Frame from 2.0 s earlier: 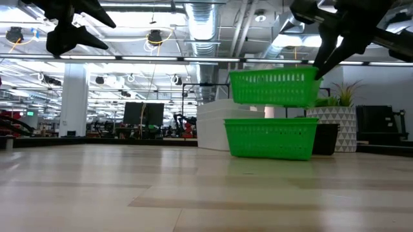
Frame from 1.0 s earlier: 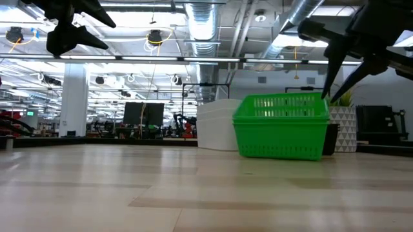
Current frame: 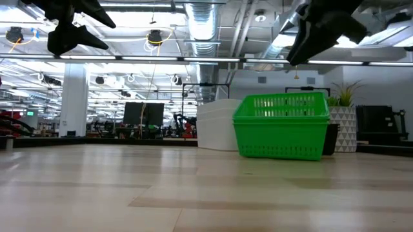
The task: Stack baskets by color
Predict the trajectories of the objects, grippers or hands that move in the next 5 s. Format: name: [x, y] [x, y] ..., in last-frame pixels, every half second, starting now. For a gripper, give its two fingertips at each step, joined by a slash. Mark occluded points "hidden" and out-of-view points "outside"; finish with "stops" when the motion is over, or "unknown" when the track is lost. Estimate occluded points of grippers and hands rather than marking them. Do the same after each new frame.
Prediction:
green plastic basket: [281, 122] [281, 122] [281, 122] [281, 122] [281, 122] [282, 122] [284, 122] [285, 116] [285, 100] [291, 102] [294, 118]
green plastic basket: [280, 139] [280, 139] [280, 139] [280, 139] [280, 139] [281, 139] [283, 139] [285, 139] [285, 139] [288, 139] [293, 140]
robot's right gripper: [290, 65]/[287, 60] [278, 70]/[277, 65] [275, 74]/[276, 69] [275, 77]/[278, 73] [276, 77]/[279, 75] [277, 99]/[278, 94] [280, 103]/[281, 101] [281, 98]/[281, 98] [277, 80]/[277, 80] [278, 83]/[278, 84] [282, 100]/[282, 101]

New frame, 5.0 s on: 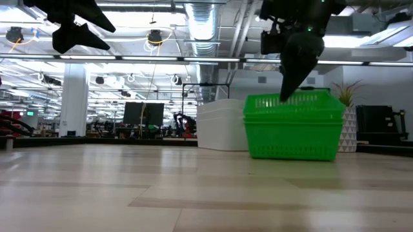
green plastic basket: [294, 118] [293, 122] [293, 122] [293, 122] [293, 122] [291, 123] [289, 127] [290, 134] stops
robot's left gripper: [109, 48]/[114, 33] [109, 48]/[114, 33] [110, 48]/[116, 32] [109, 48]/[115, 31] [108, 48]/[113, 30] [107, 48]/[112, 31] [105, 49]/[109, 31] [106, 50]/[110, 32] [116, 42]/[120, 28] [114, 33]/[114, 16] [112, 61]/[108, 45]
robot's right gripper: [282, 100]/[282, 101] [280, 96]/[279, 99] [282, 43]/[281, 53] [282, 53]/[279, 63] [274, 101]/[273, 104] [268, 104]/[268, 108] [281, 67]/[277, 79] [290, 93]/[287, 104] outside/[296, 5] outside/[337, 2] [339, 15]/[324, 34]

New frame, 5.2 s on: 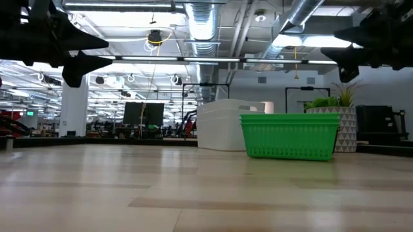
robot's right gripper: [336, 31]/[321, 48] [335, 49]/[321, 63] stops

